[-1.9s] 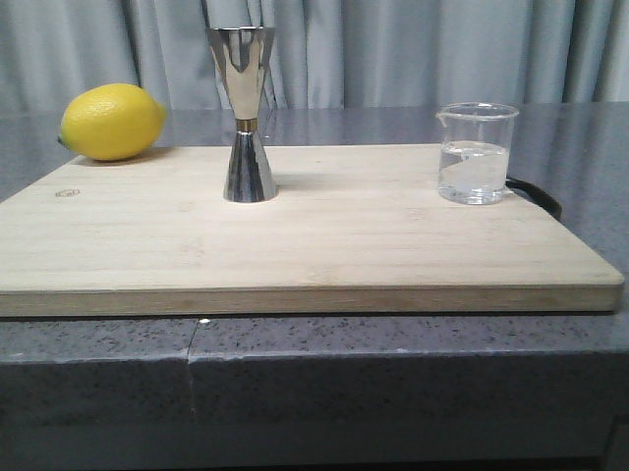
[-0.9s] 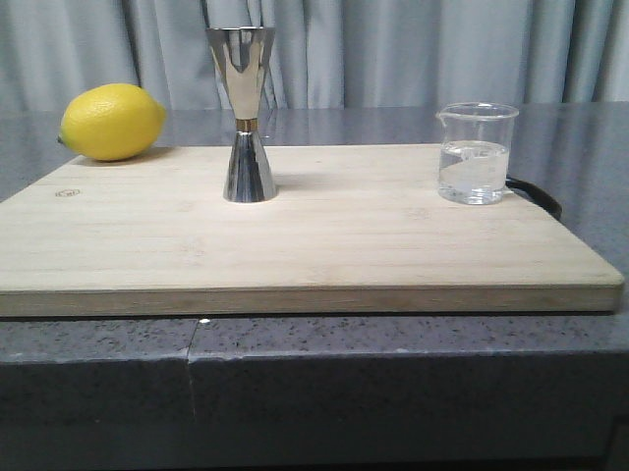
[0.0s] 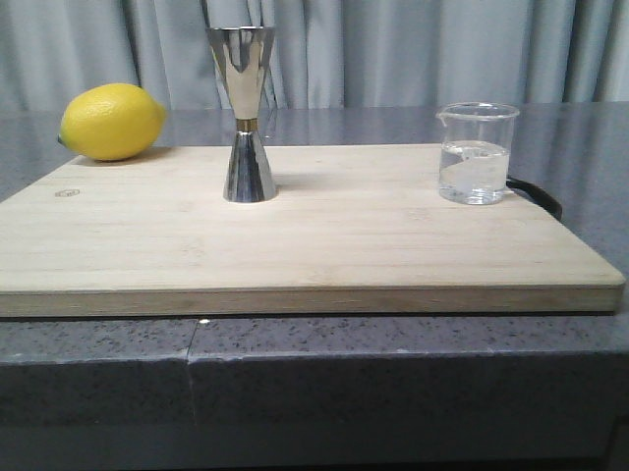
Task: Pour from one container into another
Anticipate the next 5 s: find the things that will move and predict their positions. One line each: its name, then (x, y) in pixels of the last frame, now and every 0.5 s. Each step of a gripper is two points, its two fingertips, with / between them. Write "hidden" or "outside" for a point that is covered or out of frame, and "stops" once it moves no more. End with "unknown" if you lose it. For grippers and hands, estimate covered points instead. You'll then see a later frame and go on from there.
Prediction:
steel hourglass jigger: (246, 115) (246, 115) (246, 115) (246, 115) (246, 115) (246, 115) (246, 115) (240, 95) (217, 19) (204, 0) (202, 0)
robot's left gripper: outside outside outside (77, 49)/(86, 48) (192, 123)/(244, 123) (221, 107)/(275, 110) (241, 128)/(292, 129) (256, 102)/(272, 102) (236, 15)/(253, 13) outside outside
robot's right gripper: outside outside outside outside outside outside outside outside outside (541, 126)/(611, 121) (522, 140)/(589, 132)

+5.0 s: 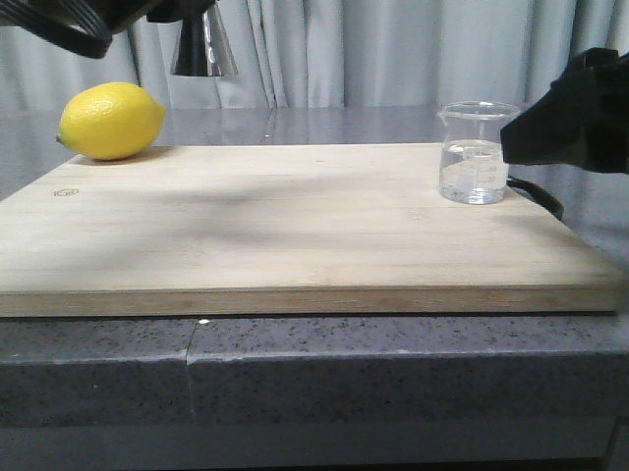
steel hourglass jigger: (202, 0) (202, 0) (201, 0) (200, 0) (200, 0) (201, 0) (202, 1) (208, 11) (217, 29) (222, 38) (224, 37)
small glass beaker: (476, 153) (476, 153) (476, 153) (476, 153) (470, 154) (458, 137) (442, 110) hidden hidden hidden hidden
robot's left gripper: outside outside outside outside outside outside outside (225, 8)/(240, 4) (242, 36)/(257, 33) (246, 35)/(261, 32) (247, 32)/(262, 29)
robot's right gripper: (522, 140)/(589, 132) (488, 154)/(552, 145) (463, 145)/(525, 137) (441, 164)/(500, 156) (434, 166)/(488, 159) (437, 150)/(481, 143) (419, 119)/(463, 112) outside outside outside outside

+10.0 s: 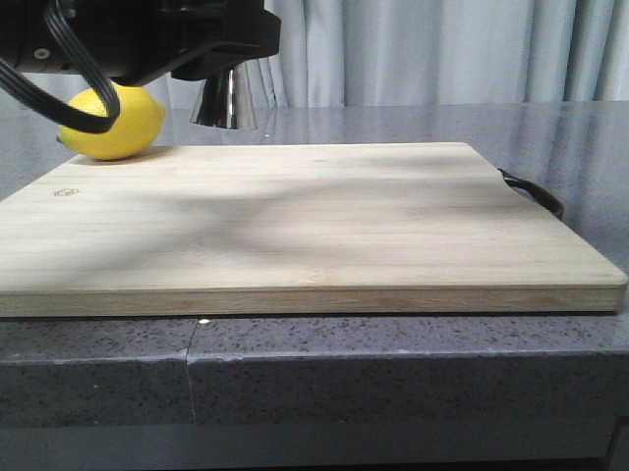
steel hourglass jigger: (227, 37) (227, 37) (227, 37) (227, 37) (227, 37) (227, 37) (227, 37) (221, 41) (211, 66) (216, 102) (222, 117)
small glass beaker: hidden (455, 2) (412, 104) (403, 114) (395, 124) (386, 134) stops
robot's left gripper: (251, 33)/(266, 31) (251, 33)/(266, 31) (251, 33)/(266, 31) (251, 33)/(266, 31) (251, 33)/(266, 31) (251, 33)/(266, 31) (251, 33)/(266, 31) (248, 44)/(262, 42) (216, 64)/(229, 62) (238, 122)/(250, 121) (241, 124)/(253, 122)
robot's right gripper: outside outside (387, 115)/(416, 105) (365, 142)/(392, 133) (365, 142)/(392, 133) (363, 144)/(392, 134) (358, 133)/(397, 124) (338, 21)/(383, 16) outside outside outside

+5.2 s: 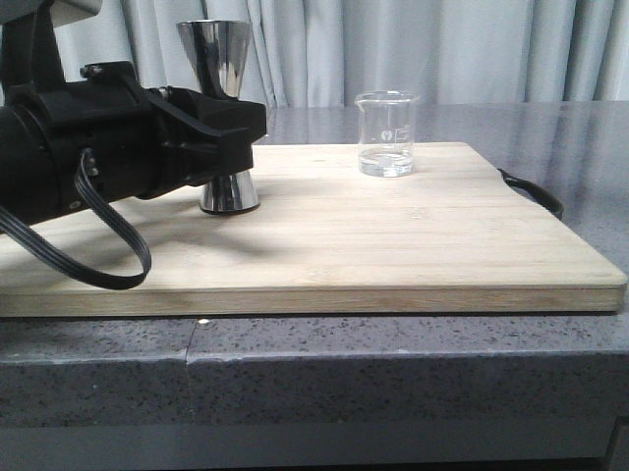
robot's left gripper: (240, 123)/(253, 122) (235, 126)/(248, 125) (234, 126)/(248, 125) (232, 138)/(250, 137) (225, 150)/(260, 149) (219, 150)/(265, 148) (183, 138)/(230, 135) (88, 70)/(132, 56) outside stops

